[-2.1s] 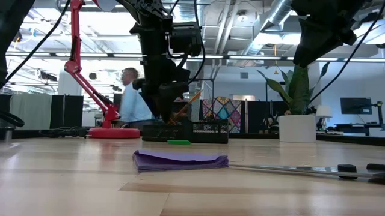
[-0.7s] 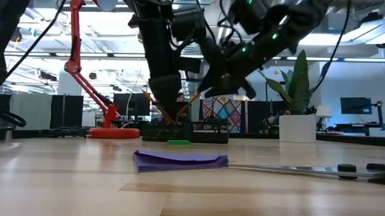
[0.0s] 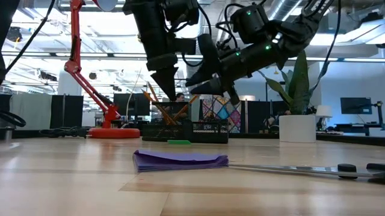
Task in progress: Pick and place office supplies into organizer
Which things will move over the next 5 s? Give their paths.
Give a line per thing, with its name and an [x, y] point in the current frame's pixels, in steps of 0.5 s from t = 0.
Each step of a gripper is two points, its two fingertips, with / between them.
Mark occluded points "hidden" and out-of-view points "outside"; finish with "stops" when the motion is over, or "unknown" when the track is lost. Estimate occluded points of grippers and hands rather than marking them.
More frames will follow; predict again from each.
robot's left gripper: [173, 97]/[174, 100] [181, 97]/[182, 99] [178, 97]/[180, 100] [170, 100]/[170, 103] [166, 106]/[169, 109] [176, 92]/[179, 92] [171, 95]/[174, 96] [172, 94]/[176, 96] [175, 95]/[176, 95] [181, 91]/[180, 91] [185, 88]/[183, 87]
robot's right gripper: [186, 87]/[190, 93] [182, 79]/[186, 86] [185, 85]/[190, 91] [175, 88]/[179, 94] [188, 82]/[193, 87] [184, 76]/[189, 82] [176, 85]/[181, 90] [182, 78]/[187, 83] [183, 75]/[188, 80] [183, 81]/[188, 85] [176, 100]/[181, 103]

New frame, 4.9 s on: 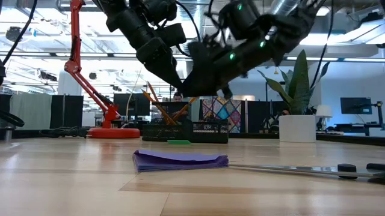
green eraser: [179, 142] [179, 142] [179, 142] [179, 142] [179, 142] [179, 142] [179, 142] [179, 142] [165, 142] [156, 142] [156, 142]
robot's left gripper: [185, 88]/[183, 87] [175, 95]/[175, 95] [172, 98]/[173, 97] [159, 102]/[160, 99] [141, 130]/[144, 128] [154, 114]/[157, 108] [150, 120]/[151, 111] [155, 124]/[155, 123] [176, 146]/[180, 148] [171, 152]/[175, 154] [167, 155]/[171, 156]
robot's right gripper: [178, 92]/[183, 96] [175, 87]/[180, 90] [176, 92]/[180, 95] [201, 86]/[205, 91] [215, 100]/[220, 103] [213, 82]/[218, 86] [207, 93]/[213, 96] [207, 93]/[212, 96] [208, 93]/[213, 96] [209, 94]/[214, 98] [210, 96]/[215, 99]

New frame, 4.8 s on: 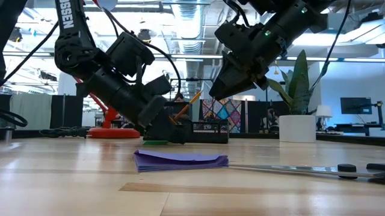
robot's left gripper: [170, 154]/[175, 155] [159, 152]/[163, 152] [150, 152]/[152, 154] [147, 154]/[149, 155] [153, 146]/[154, 146] [163, 109]/[163, 109] [155, 121]/[156, 120] [145, 139]/[148, 139] [148, 143]/[153, 146] [147, 144]/[152, 147] [143, 123]/[149, 125]

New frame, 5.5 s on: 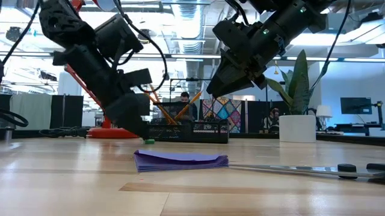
green eraser: [150, 141] [150, 141] [150, 141] [150, 140] [151, 136] [158, 129] [169, 116] [170, 122] [172, 123] [168, 118] [165, 118]
robot's left gripper: [146, 132]/[149, 137] [149, 141]/[154, 145] [146, 145]/[152, 147] [141, 148]/[147, 151] [143, 149]/[145, 150] [162, 135]/[163, 135] [167, 122]/[169, 123] [167, 126]/[170, 126] [166, 125]/[173, 126] [171, 117]/[179, 117] [166, 120]/[176, 119]

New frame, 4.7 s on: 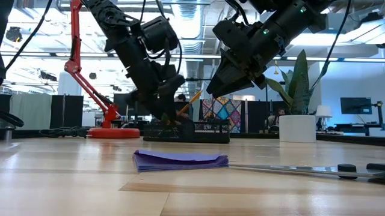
green eraser: [165, 118] [165, 118] [164, 120] [164, 129] [167, 137] stops
purple sticky note pad: [180, 161] [180, 161] [180, 161] [180, 161] [180, 161] [180, 161] [180, 161] [183, 155] [186, 150] [188, 146] [186, 146]
robot's left gripper: [166, 120]/[175, 119] [166, 121]/[176, 119] [161, 123]/[171, 122] [158, 124]/[175, 120] [165, 122]/[181, 116] [159, 64]/[171, 57] [129, 40]/[139, 23] [126, 32]/[135, 14] [125, 34]/[135, 15] [121, 39]/[128, 19] [132, 95]/[144, 94]
robot's right gripper: [208, 92]/[213, 96] [208, 93]/[213, 96] [208, 93]/[213, 96] [209, 93]/[213, 97] [214, 99]/[219, 101] [226, 83]/[227, 88] [184, 103]/[186, 110] [177, 161]/[180, 161] [174, 149]/[179, 149] [188, 129]/[192, 129] [187, 136]/[193, 137]

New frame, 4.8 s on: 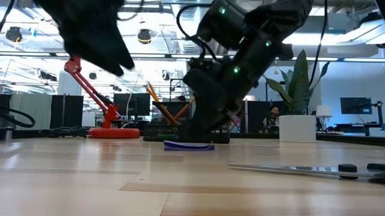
purple sticky note pad: [188, 146] [183, 146] [178, 146] [174, 145] [175, 143] [184, 132] [196, 117] [207, 103] [209, 112] [205, 123] [205, 133]
robot's left gripper: [123, 74]/[132, 67] [143, 119]/[155, 119] [150, 127]/[162, 128] [144, 153]/[155, 158] [151, 152]/[158, 155] [159, 146]/[162, 148] [183, 107]/[185, 108] [162, 51]/[164, 50] [151, 17]/[152, 16] stops
robot's right gripper: [187, 136]/[193, 137] [195, 142]/[204, 143] [188, 151]/[197, 154] [188, 154]/[195, 155] [182, 149]/[186, 151] [185, 146]/[186, 146] [222, 107]/[222, 107] [217, 97]/[217, 97] [218, 105]/[218, 105] [216, 118]/[217, 118] [211, 122]/[218, 125]

